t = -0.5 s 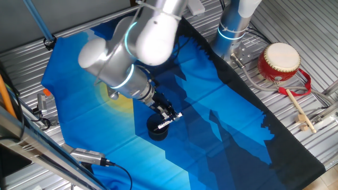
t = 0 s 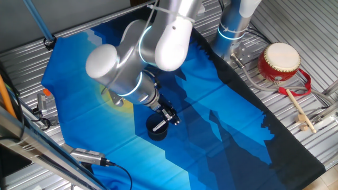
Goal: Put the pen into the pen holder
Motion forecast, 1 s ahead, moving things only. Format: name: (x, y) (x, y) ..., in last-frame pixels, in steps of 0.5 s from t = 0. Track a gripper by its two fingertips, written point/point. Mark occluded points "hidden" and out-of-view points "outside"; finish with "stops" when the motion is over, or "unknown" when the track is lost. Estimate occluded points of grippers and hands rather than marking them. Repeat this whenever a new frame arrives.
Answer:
gripper: (178, 119)/(175, 115) (178, 120)/(170, 109) (161, 122)/(152, 110)

